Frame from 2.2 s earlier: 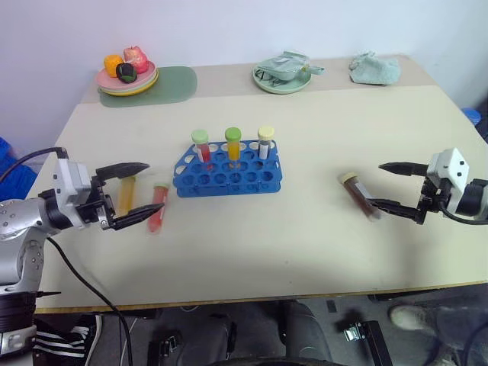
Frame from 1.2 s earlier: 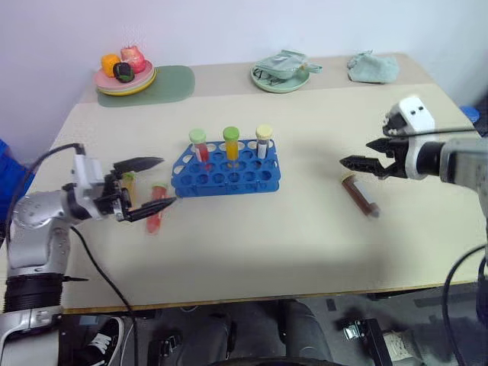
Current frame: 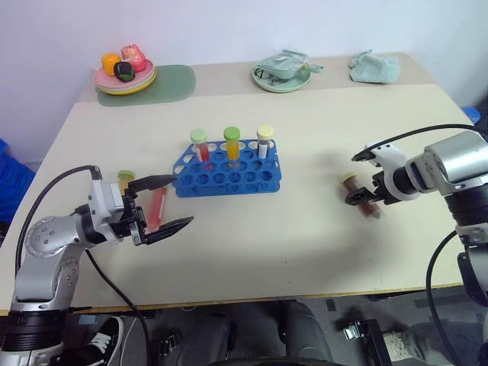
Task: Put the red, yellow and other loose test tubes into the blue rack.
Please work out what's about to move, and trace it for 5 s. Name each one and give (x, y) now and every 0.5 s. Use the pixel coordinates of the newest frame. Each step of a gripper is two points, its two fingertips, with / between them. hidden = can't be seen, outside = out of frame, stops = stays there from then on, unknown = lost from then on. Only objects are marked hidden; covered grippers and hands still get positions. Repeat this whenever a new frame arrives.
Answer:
brown test tube with cream cap: (360, 196) (357, 185) (337, 138) (282, 126) (264, 143) (252, 155) (253, 157) (254, 156) (256, 158) (254, 161) (256, 167)
yellow test tube with green cap: (125, 195) (125, 195) (125, 196) (117, 200) (113, 202) stops
red test tube with pale green cap: (157, 207) (157, 207) (156, 208) (149, 211) (146, 213) stops
left gripper: (178, 178)/(194, 218) (178, 177)/(194, 217) (174, 166)/(189, 205) (169, 147)/(185, 185) (166, 153)/(180, 191) (164, 157)/(176, 195) (165, 158)/(177, 197) (166, 160)/(178, 198) (166, 160)/(179, 199) (166, 162)/(180, 201) (164, 166)/(178, 203)
right gripper: (364, 192)/(345, 201) (361, 182)/(351, 189) (342, 137)/(328, 144) (288, 124)/(271, 131) (269, 139)/(254, 147) (257, 150)/(243, 158) (258, 152)/(243, 159) (260, 151)/(245, 159) (261, 152)/(246, 161) (264, 155)/(246, 165) (282, 157)/(256, 181)

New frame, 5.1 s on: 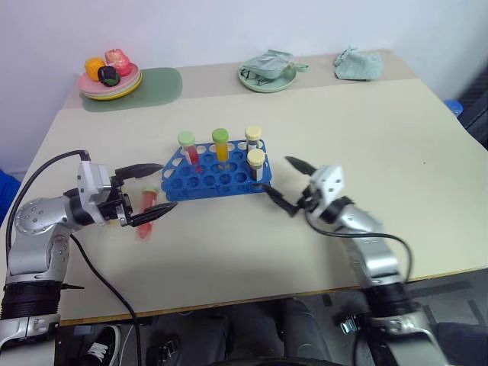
brown test tube with cream cap: (256, 169) (261, 167) (267, 167) stops
yellow test tube with green cap: (113, 203) (117, 199) (124, 196) (124, 196) (123, 196) (122, 196) (121, 197) (111, 180) (107, 121) (169, 133) (222, 145)
red test tube with pale green cap: (146, 213) (151, 211) (156, 208) stops
left gripper: (164, 166)/(178, 203) (154, 174)/(170, 206) (144, 181)/(170, 201) (131, 179)/(149, 191) (118, 175)/(124, 180) (120, 181)/(126, 189) (122, 189)/(128, 197) (116, 178)/(121, 185) (113, 128)/(118, 132) (171, 133)/(180, 142) (220, 139)/(232, 152)
right gripper: (285, 157)/(258, 184) (322, 173)/(316, 215) (325, 178)/(328, 224) (323, 181)/(327, 227) (320, 184)/(325, 230) (320, 182)/(324, 228) (321, 182)/(324, 227) (321, 180)/(323, 224) (324, 174)/(321, 216) (330, 169)/(324, 209) (337, 165)/(329, 204)

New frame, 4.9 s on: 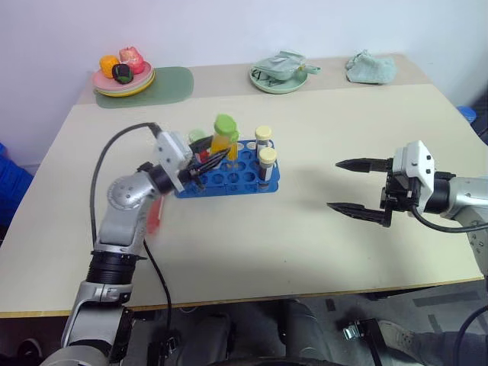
brown test tube with cream cap: (267, 167) (267, 167) (267, 167) (268, 168) (268, 169) (268, 169) (266, 169) (262, 169) stops
yellow test tube with green cap: (220, 142) (232, 156) (240, 160) (235, 162) (235, 167) (235, 171) (234, 171) (229, 172) stops
red test tube with pale green cap: (156, 208) hidden (156, 208) (157, 207) (159, 207) (160, 207) (158, 207) (154, 209) (150, 212) (149, 212) (146, 211)
left gripper: (218, 136)/(230, 149) (230, 149)/(241, 162) (238, 156)/(249, 166) (232, 158)/(246, 165) (211, 152)/(233, 172) (184, 155)/(206, 176) (147, 171)/(158, 177) (142, 185)/(150, 189) (150, 195)/(157, 202) (155, 202)/(164, 212) (152, 201)/(159, 210)
right gripper: (335, 165)/(326, 204) (346, 165)/(336, 205) (347, 166)/(338, 205) (351, 164)/(340, 204) (349, 163)/(339, 203) (344, 162)/(335, 201) (336, 161)/(329, 200) (334, 161)/(327, 200) (333, 160)/(327, 199) (332, 161)/(324, 200) (331, 163)/(323, 202)

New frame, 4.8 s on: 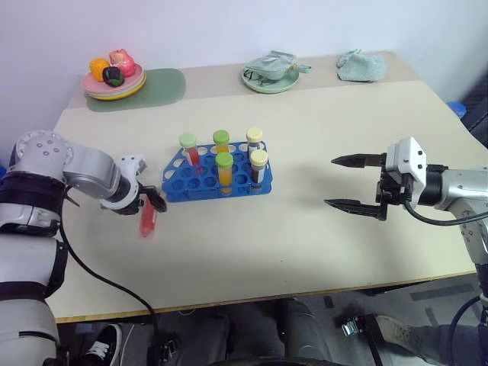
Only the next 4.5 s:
red test tube with pale green cap: (149, 212) (140, 209) (136, 145) (174, 143) (192, 160) (197, 165) (195, 168) (196, 171) (196, 174) (196, 175)
left gripper: (157, 201)/(165, 211) (144, 201)/(149, 207) (135, 140)/(148, 146) (169, 135)/(186, 144) (188, 152)/(203, 161) (193, 158)/(208, 166) (189, 159)/(207, 166) (167, 161)/(184, 180) (145, 162)/(162, 194) (137, 158)/(152, 195)
right gripper: (331, 162)/(323, 201) (330, 165)/(323, 204) (333, 162)/(326, 201) (338, 159)/(329, 198) (343, 159)/(334, 198) (345, 160)/(335, 199) (345, 159)/(335, 198) (342, 162)/(334, 201) (340, 166)/(332, 203) (342, 167)/(334, 204)

